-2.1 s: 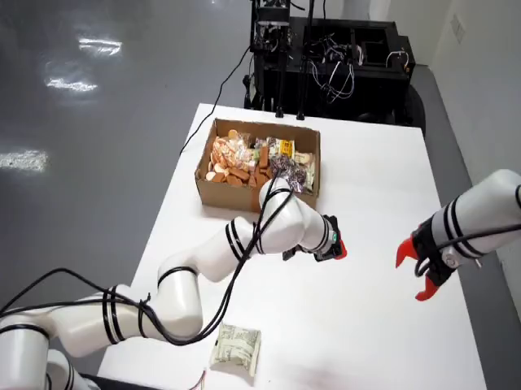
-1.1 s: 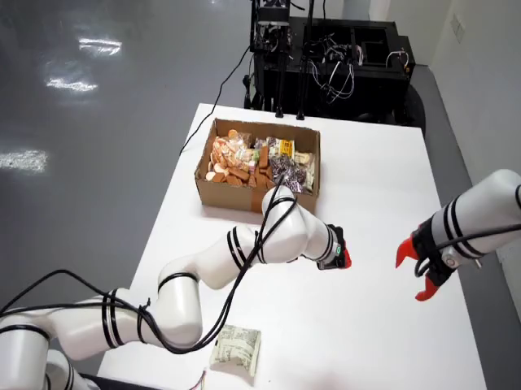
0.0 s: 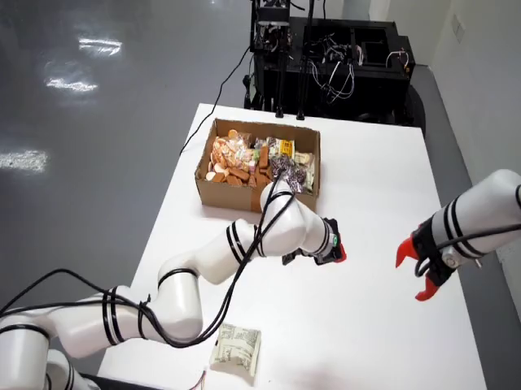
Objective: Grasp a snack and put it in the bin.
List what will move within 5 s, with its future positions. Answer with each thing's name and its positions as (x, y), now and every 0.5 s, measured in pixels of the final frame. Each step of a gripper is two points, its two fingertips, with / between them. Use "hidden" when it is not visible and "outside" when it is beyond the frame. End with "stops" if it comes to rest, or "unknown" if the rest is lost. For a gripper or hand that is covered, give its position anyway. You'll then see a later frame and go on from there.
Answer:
cream and green snack packet: (236, 349) (236, 349) (236, 349) (236, 349) (236, 349) (236, 349) (236, 349) (236, 340) (237, 339) (242, 317) (254, 262)
left gripper: (344, 258)/(342, 249) (327, 256)/(326, 247) (272, 270)/(273, 254) (243, 315)/(245, 293) (234, 340)/(238, 314) (230, 361)/(235, 331) (230, 370)/(236, 338) (229, 364)/(236, 334) (233, 360)/(238, 336) (240, 333)/(243, 317) (252, 274)/(255, 260)

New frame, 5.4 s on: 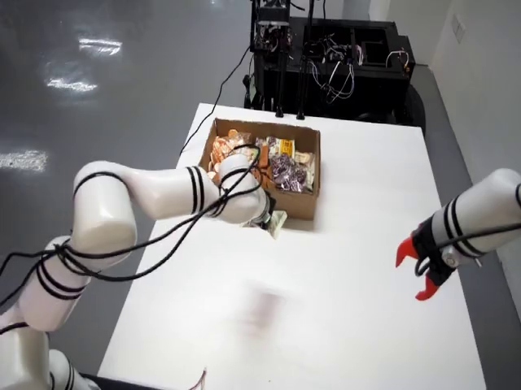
cream and green snack packet: (263, 219) (271, 174) (271, 162) (266, 171) stops
left gripper: (262, 227)/(264, 214) (269, 182)/(270, 170) (267, 163)/(270, 150) (263, 164)/(269, 150) (275, 183)/(278, 169) (293, 221)/(295, 208) (294, 289)/(298, 279) (291, 336)/(295, 329) (284, 310)/(287, 304) (277, 284)/(279, 279) (270, 260)/(272, 255)

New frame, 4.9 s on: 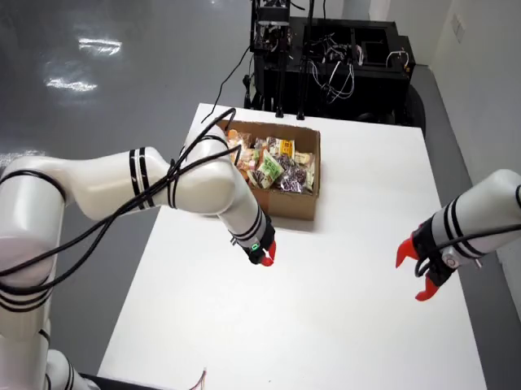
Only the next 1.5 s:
left gripper: (271, 264)/(273, 259) (267, 245)/(269, 240) (276, 269)/(277, 264) (276, 269)/(278, 265)

